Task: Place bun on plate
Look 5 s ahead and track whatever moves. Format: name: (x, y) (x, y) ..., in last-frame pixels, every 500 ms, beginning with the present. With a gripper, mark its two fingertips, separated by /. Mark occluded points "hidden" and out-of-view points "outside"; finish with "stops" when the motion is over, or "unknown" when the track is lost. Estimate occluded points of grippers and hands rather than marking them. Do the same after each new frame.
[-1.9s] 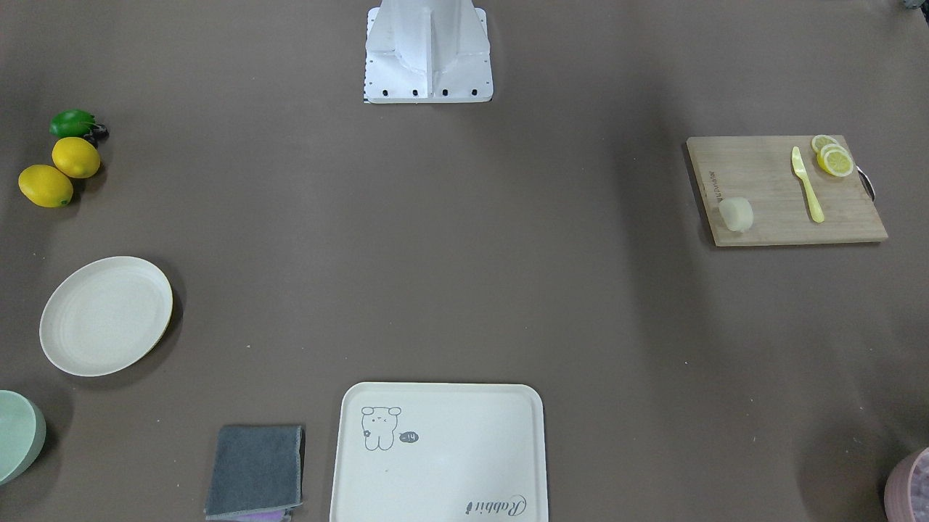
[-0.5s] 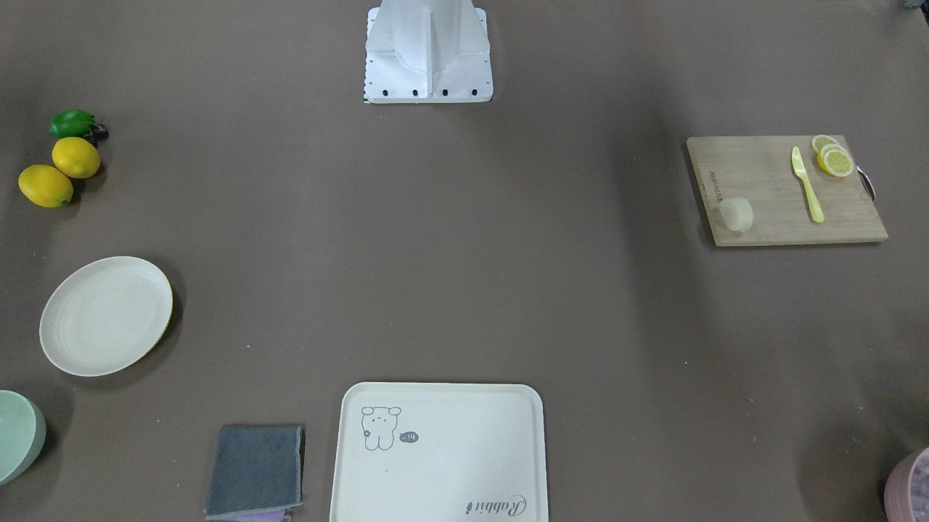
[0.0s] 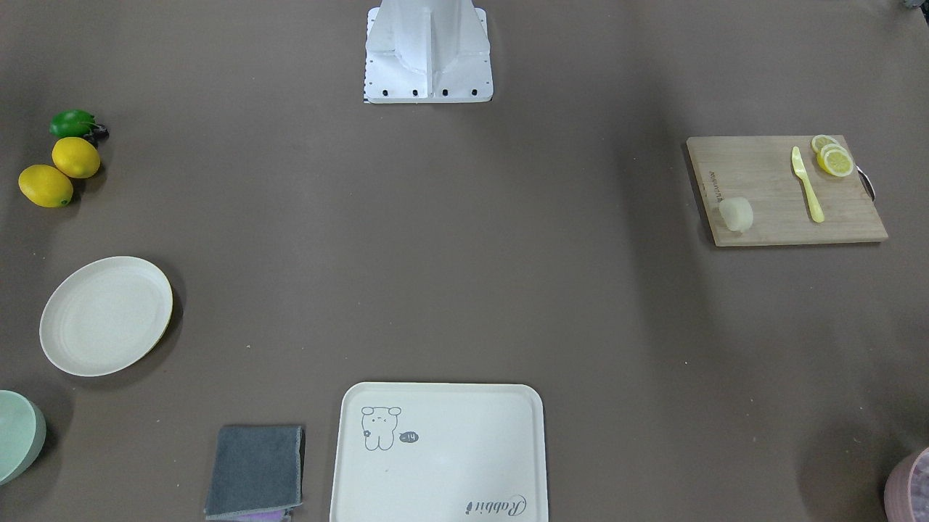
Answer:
robot's right gripper: outside outside outside outside outside outside outside outside (15, 313)/outside (37, 310)/outside (54, 301)/(2, 302)

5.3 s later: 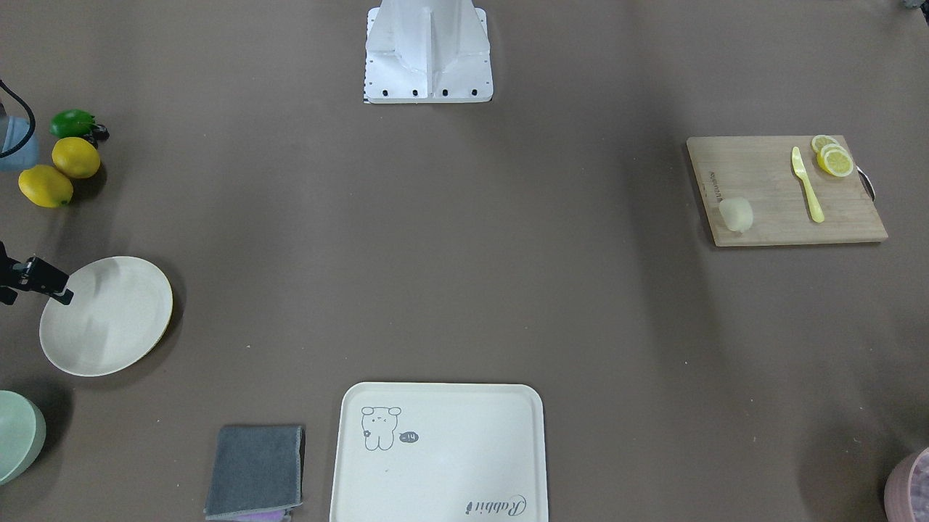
round cream plate: (106, 316) (106, 316) (112, 315) (170, 304) (228, 292) (286, 279) (345, 253) (403, 227) (436, 213) stops
robot's left gripper: outside outside outside outside outside outside outside/(892, 228) (866, 240)/(823, 239) (854, 236)/(810, 233) (824, 225)/(781, 223) (780, 208)/(735, 209)
robot's right gripper: (69, 300)/(17, 300) (83, 299)/(33, 299) (72, 302)/(53, 302) (71, 303)/(68, 303) (101, 297)/(99, 297) (237, 276)/(235, 276) (330, 241)/(328, 241) (371, 215)/(369, 215) (387, 212)/(383, 212) (400, 218)/(362, 220) (379, 232)/(329, 233)

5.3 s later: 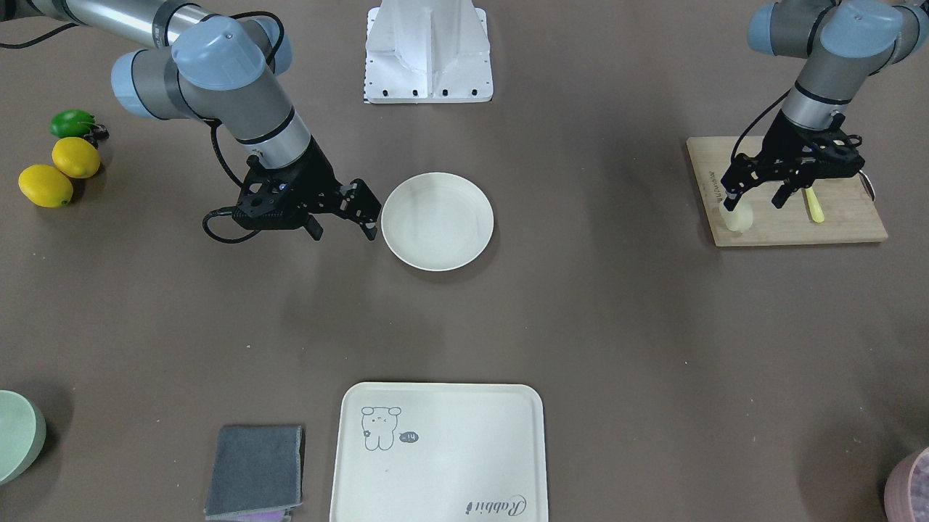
pale steamed bun: (736, 215) (736, 215) (737, 215) (737, 215) (685, 221) (633, 227) (572, 227) (491, 216) (440, 211) (432, 212) (431, 212)
robot's left gripper: (774, 207)/(729, 209) (767, 209)/(723, 211) (754, 211)/(726, 213) (745, 213)/(737, 214) (755, 220)/(746, 220) (705, 240)/(695, 240) (562, 218)/(551, 219) (475, 207)/(465, 208) (439, 209)/(428, 209) (441, 210)/(422, 210) (479, 214)/(427, 212)
robot's right gripper: (372, 236)/(322, 237) (370, 239)/(319, 239) (368, 240)/(318, 240) (363, 240)/(313, 240) (315, 239)/(260, 235) (188, 245)/(125, 241) (35, 240)/outside outside outside stops

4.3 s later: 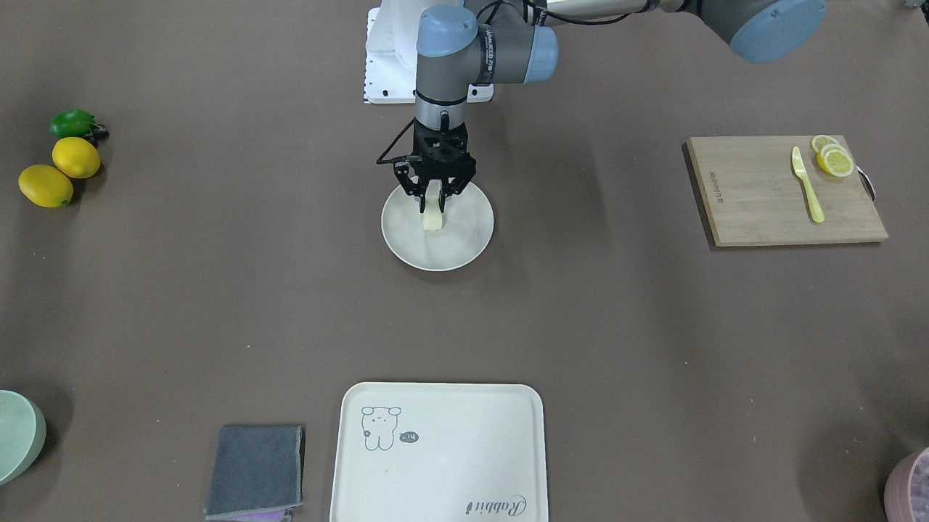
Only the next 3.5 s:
robot's left gripper: (438, 211)/(425, 211) (452, 206)/(412, 206) (591, 254)/(533, 251) (913, 286)/(843, 286) outside outside stops

